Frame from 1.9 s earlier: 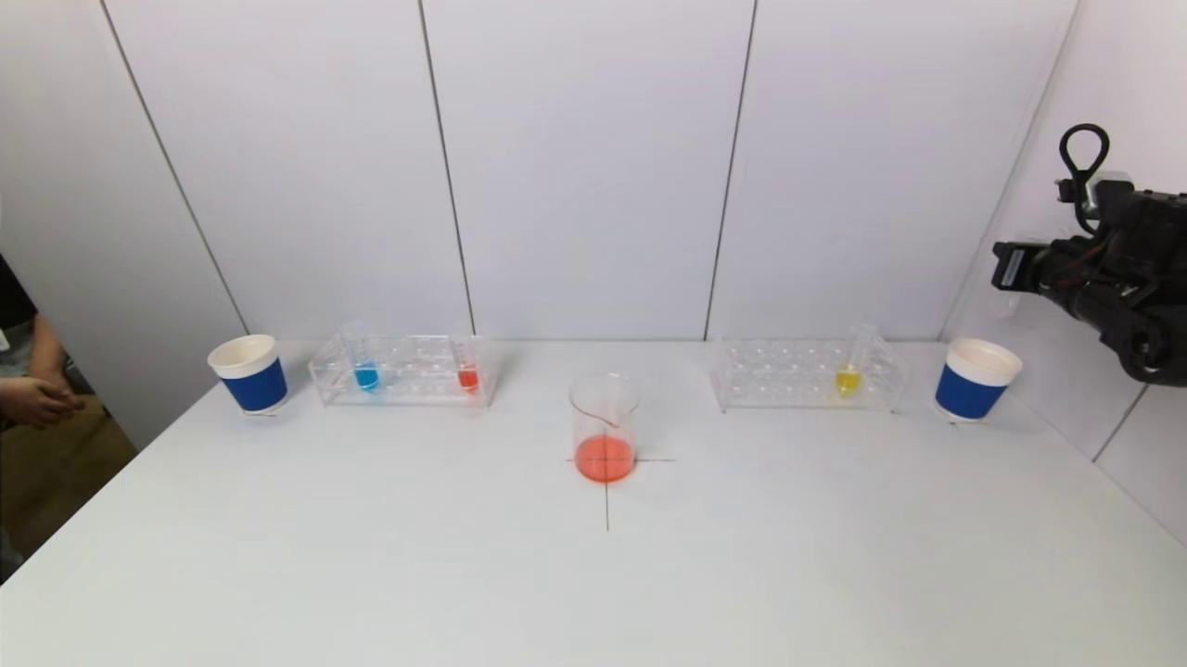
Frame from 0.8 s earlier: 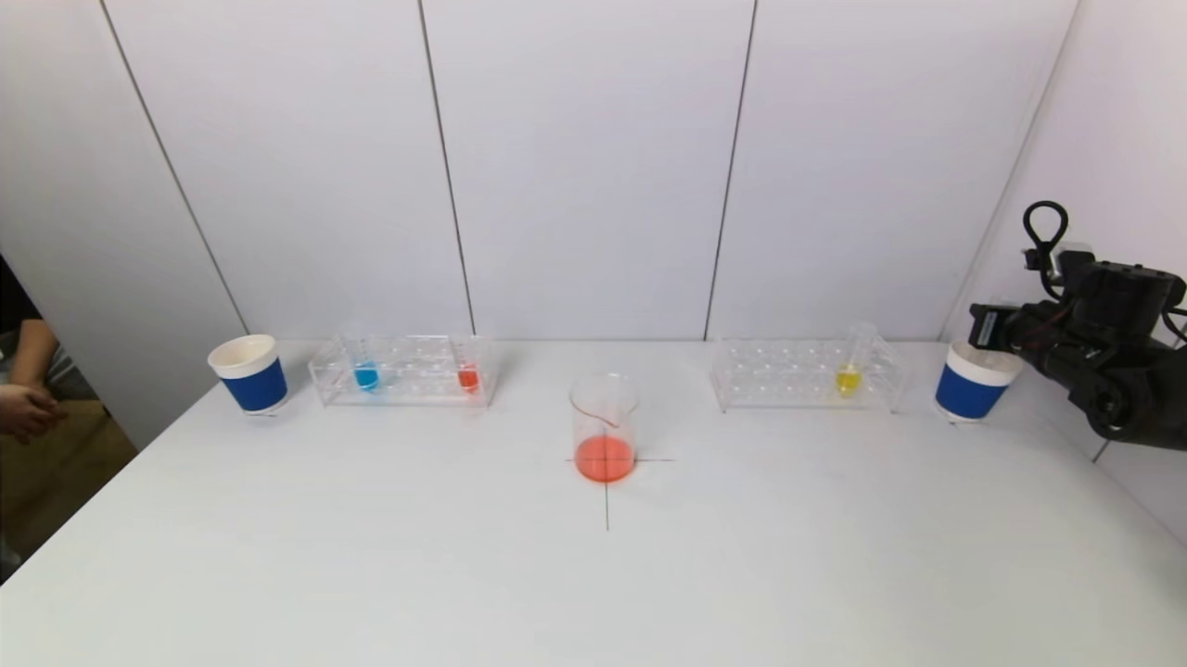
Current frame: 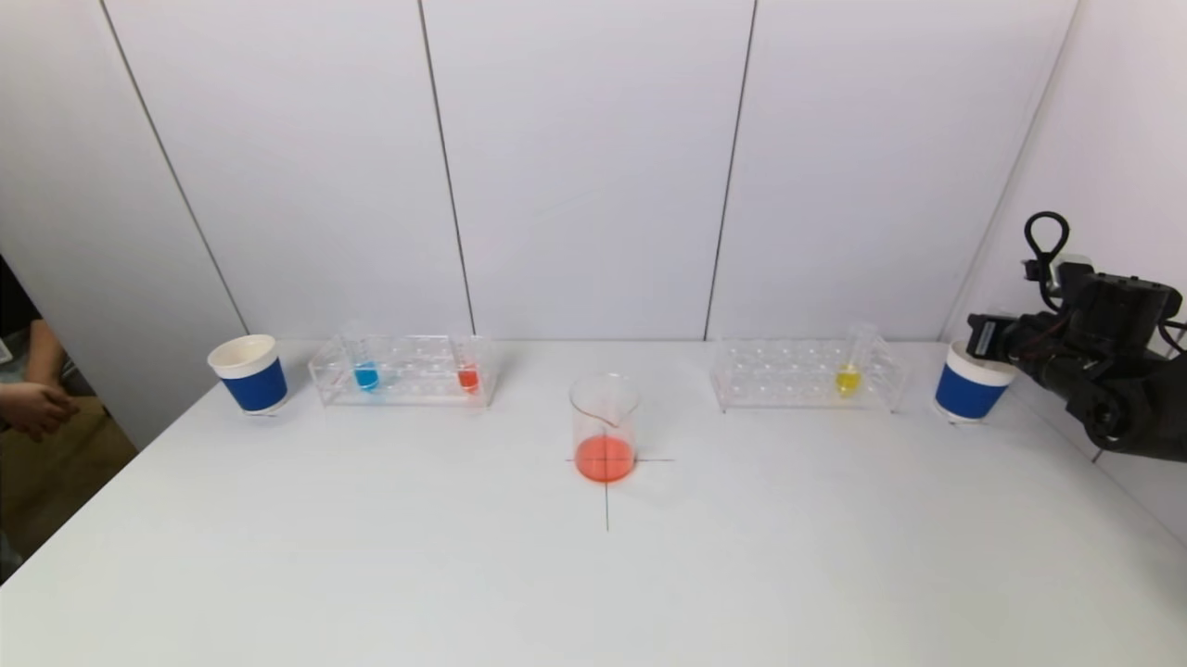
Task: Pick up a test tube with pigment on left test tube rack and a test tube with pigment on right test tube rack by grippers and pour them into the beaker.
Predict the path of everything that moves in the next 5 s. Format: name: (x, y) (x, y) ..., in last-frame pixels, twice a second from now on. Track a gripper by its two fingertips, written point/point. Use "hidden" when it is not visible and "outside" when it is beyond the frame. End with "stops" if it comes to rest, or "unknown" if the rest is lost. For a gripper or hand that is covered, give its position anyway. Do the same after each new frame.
robot's right gripper: (981, 312)/(1003, 315) (981, 314)/(1002, 317) (977, 314)/(1004, 319) (955, 310)/(1027, 322) (953, 309)/(1032, 322) (967, 290)/(1051, 303) (1017, 261)/(1107, 275) (1151, 256)/outside outside outside outside

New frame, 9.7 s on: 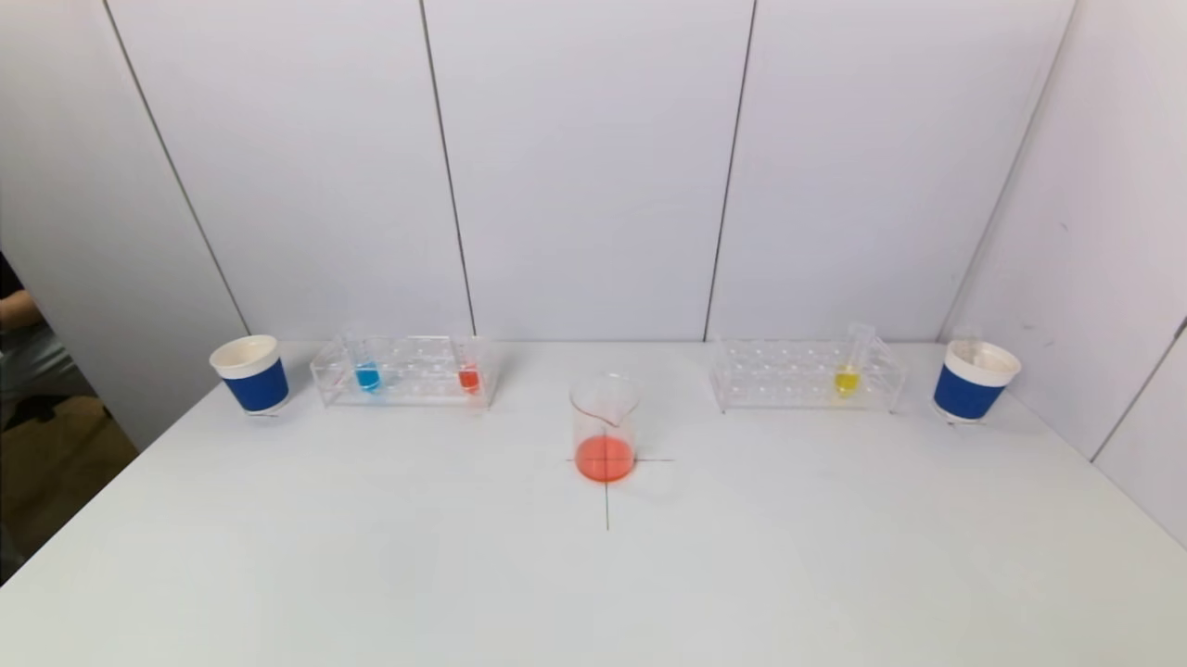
robot's left gripper: outside outside/(50, 284) (110, 255)/(229, 260) (186, 261)/(287, 263) (217, 279)/(308, 280) (242, 295)/(327, 297) (258, 306)/(339, 309) (271, 320)/(348, 323) (283, 328)/(357, 331) (288, 328)/(362, 331) (292, 324)/(364, 327)

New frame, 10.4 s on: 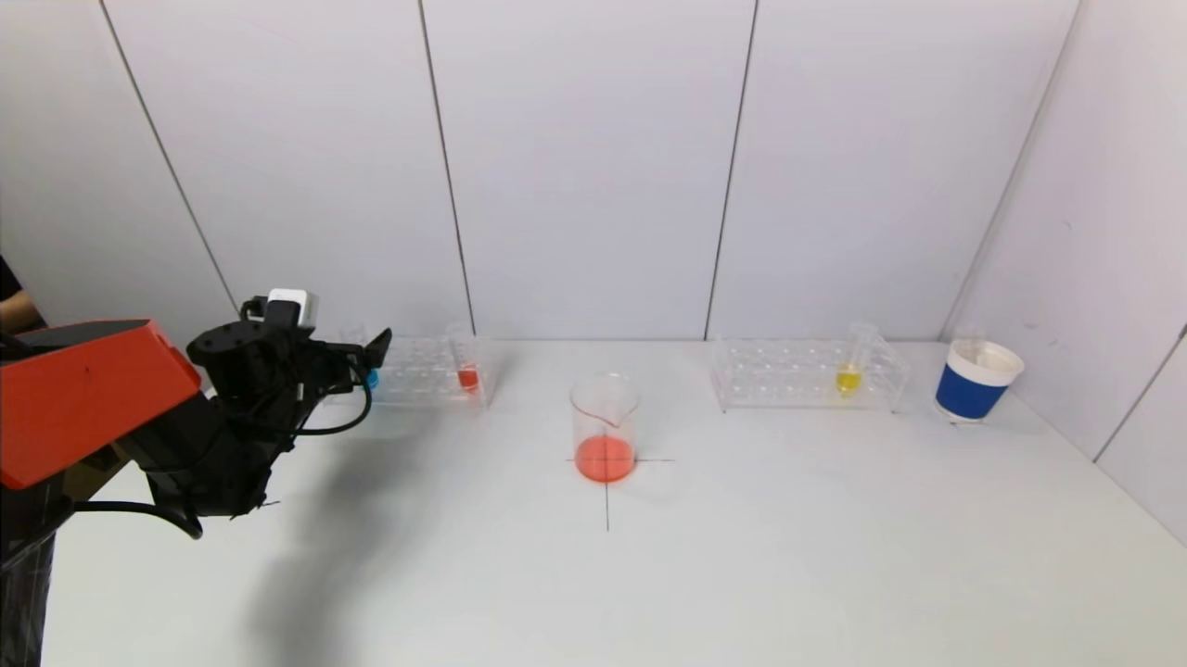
test tube with blue liquid: (362, 359) (362, 359) (362, 359) (362, 359) (361, 359) (360, 358) (358, 354) (353, 341) (343, 320) (333, 299) (330, 276)
robot's left gripper: (309, 323)/(379, 325) (309, 323)/(379, 325) (310, 324)/(379, 326) (310, 324)/(377, 326) (334, 326)/(358, 326) (339, 325)/(354, 326) (338, 324)/(353, 325) (334, 315)/(350, 315) (324, 296)/(340, 296) (311, 267)/(327, 267) (305, 235)/(322, 235)

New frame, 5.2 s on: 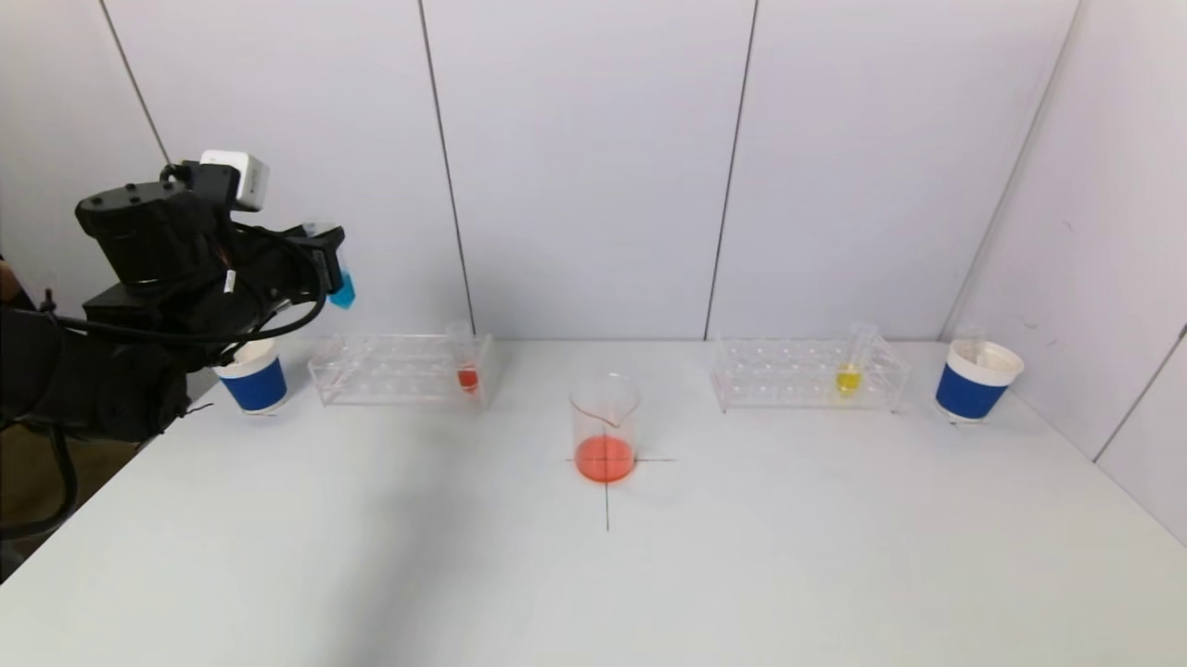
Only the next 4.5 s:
test tube with blue liquid: (332, 267) (351, 244) (400, 249) (439, 260) (470, 274) (493, 274) (515, 277) (524, 287) (543, 302) (551, 308)
robot's left gripper: (307, 223)/(326, 224) (323, 196)/(343, 199) (383, 192)/(403, 199) (443, 204)/(462, 215) (482, 218)/(497, 233) (506, 216)/(520, 232) (535, 229)/(547, 246) (552, 247)/(561, 265) (575, 268)/(583, 286) (581, 281)/(587, 299)

